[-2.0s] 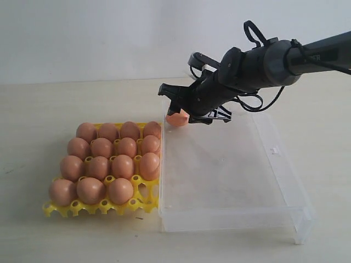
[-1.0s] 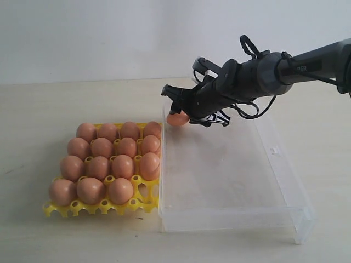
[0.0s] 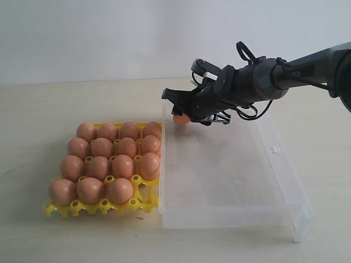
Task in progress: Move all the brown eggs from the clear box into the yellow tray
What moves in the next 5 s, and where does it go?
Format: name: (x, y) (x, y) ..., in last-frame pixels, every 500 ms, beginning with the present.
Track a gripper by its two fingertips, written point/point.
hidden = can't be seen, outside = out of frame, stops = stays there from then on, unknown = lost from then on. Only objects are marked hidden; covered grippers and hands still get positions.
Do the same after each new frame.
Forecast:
brown egg: (182, 116) (186, 112) hidden hidden hidden hidden hidden (146, 187) (146, 187) stops
robot's right gripper: (174, 111)/(192, 119) (174, 108)/(195, 109) (121, 152)/(143, 138) (105, 170)/(127, 151) (123, 169)/(145, 152) (131, 184)/(151, 164) (132, 185)/(151, 165) (129, 178)/(149, 159) (130, 184)/(150, 164) (130, 184)/(151, 164) (124, 181)/(152, 157)

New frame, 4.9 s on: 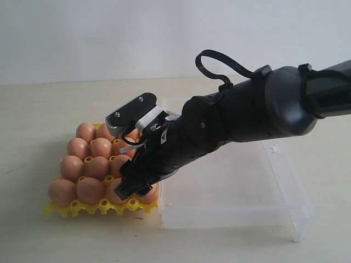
robot's right gripper: (125, 183)/(152, 158) (117, 130)/(139, 114) (182, 94)/(182, 94) (253, 36)/(253, 36) (292, 31)/(293, 31) outside outside outside outside outside outside

